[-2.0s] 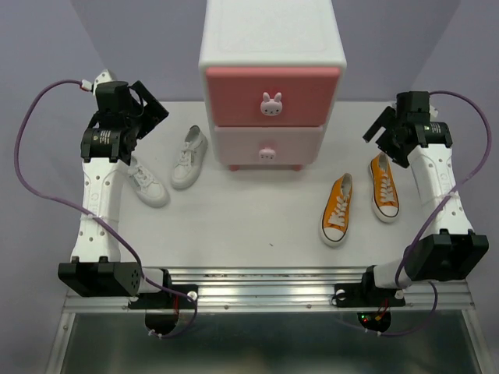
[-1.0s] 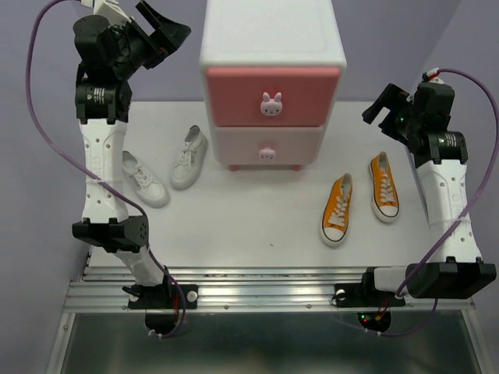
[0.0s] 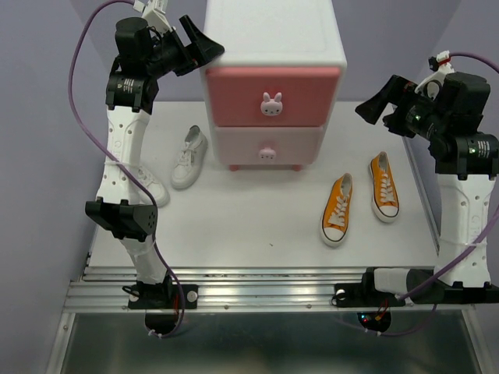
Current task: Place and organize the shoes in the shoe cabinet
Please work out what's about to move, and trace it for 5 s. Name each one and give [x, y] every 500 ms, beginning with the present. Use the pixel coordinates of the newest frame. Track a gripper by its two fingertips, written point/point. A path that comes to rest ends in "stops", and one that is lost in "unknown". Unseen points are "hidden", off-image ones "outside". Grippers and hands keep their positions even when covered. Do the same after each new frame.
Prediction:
dark pink drawer with bunny knob: [271, 97] [271, 97] [271, 97] [271, 97] [271, 97] [271, 97] [275, 101] [278, 108] [275, 119] [275, 128] [280, 134]
robot's right gripper: [355, 108]/[380, 117] [260, 138]/[289, 134] [259, 105]/[295, 106] [251, 105]/[286, 105] [250, 101]/[282, 102] [261, 100]/[280, 101] [263, 112]/[283, 113] [264, 128]/[285, 128] [259, 155]/[279, 156] [262, 175]/[281, 176] [271, 186]/[289, 186]

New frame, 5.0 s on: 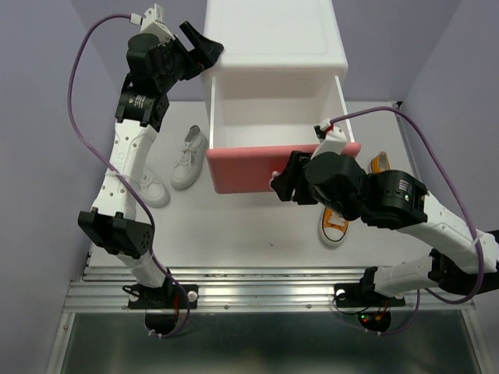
orange sneaker: [337, 210] [337, 210] [337, 210] [337, 210] [337, 210] [337, 210] [337, 210] [337, 210] [337, 210] [337, 210] [361, 149]
robot's right gripper: [271, 186]/[289, 187] [283, 210]/[285, 210] [255, 221]/[278, 215] [226, 189]/[250, 172] [273, 54]/[308, 59] [383, 30]/[411, 53] [364, 131]/[390, 149] [341, 184]/[366, 197] [335, 194]/[358, 204] [342, 206]/[345, 207] [365, 149]/[366, 149]

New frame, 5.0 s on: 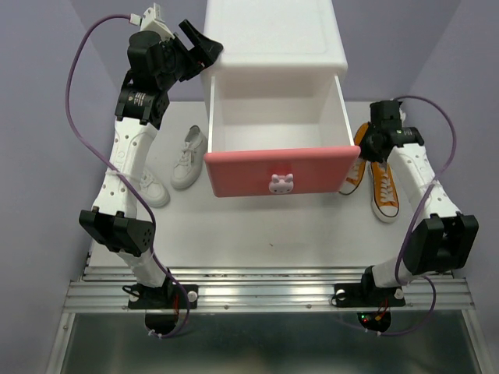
orange sneaker: [357, 159] [408, 33] [365, 2] [284, 43] [237, 88] [235, 120] [246, 127] stops
robot's right gripper: [362, 155]/[363, 156] [424, 25]/[425, 26] outside [269, 35]/[270, 35] [238, 95]/[239, 95] [243, 119]/[243, 118] [251, 128]/[252, 127] [248, 128]/[249, 128] [247, 122]/[248, 122] [241, 118]/[250, 120] [225, 98]/[256, 101]

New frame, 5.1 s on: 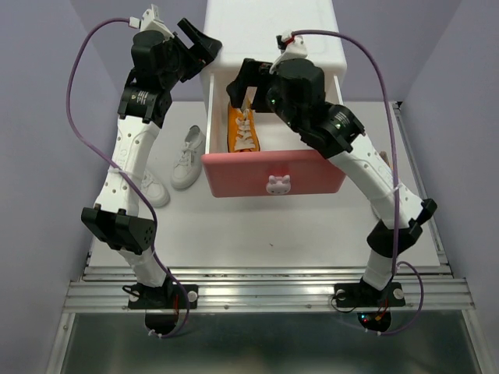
orange sneaker: [384, 188] [384, 188] [384, 188] [384, 188] [384, 188] [384, 188] [389, 170] [423, 27] [303, 13] [249, 66] [250, 113]
robot's right gripper: [228, 85]/[260, 87] [328, 14]/[365, 29] [418, 107]/[443, 127] [384, 170]/[412, 178] [376, 176]/[400, 183] [379, 186]/[392, 190] [388, 172]/[389, 172] [432, 21]/[432, 22] [303, 4]/[303, 4] [251, 79]/[251, 79] [257, 121]/[257, 121]

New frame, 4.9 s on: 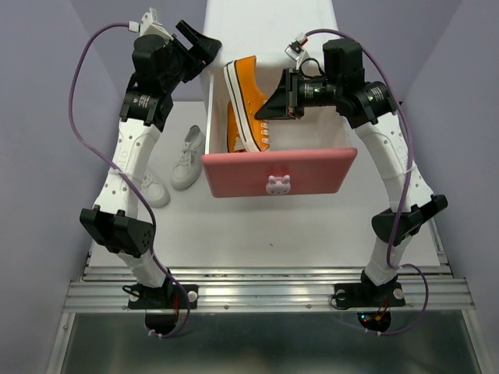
orange sneaker: [249, 111] [261, 125] [272, 122] [277, 118] [283, 117] [290, 104] [285, 105] [276, 109] stops
robot's right gripper: [255, 117]/[255, 117] [269, 131]/[270, 131] [277, 123]/[278, 123] [277, 120]/[278, 120] [283, 118]/[284, 118] [290, 103]/[291, 103] [282, 108]/[284, 108] [274, 115]/[275, 115] [277, 114]/[278, 114] [260, 105]/[283, 109] [249, 76]/[278, 77]

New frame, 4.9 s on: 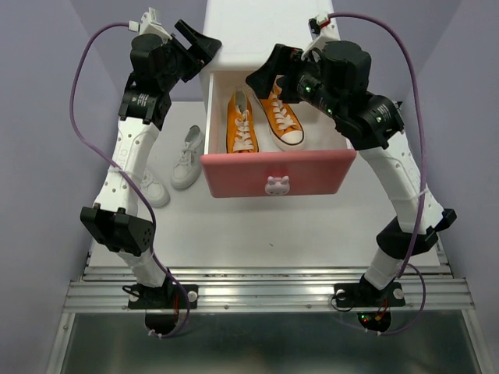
orange sneaker: [279, 110] [279, 110] [278, 112] [278, 113] [277, 123] [274, 131] [274, 132] [274, 132] [274, 132] [274, 132] [274, 125]
robot's right gripper: [247, 77]/[276, 79] [257, 97]/[289, 94] [264, 108]/[290, 105] [276, 110]/[277, 110] [277, 120]/[277, 120] [267, 124]/[283, 126] [258, 92]/[290, 95] [225, 101]/[249, 89] [188, 201]/[203, 166] [216, 224]/[229, 191] [233, 216]/[254, 185]

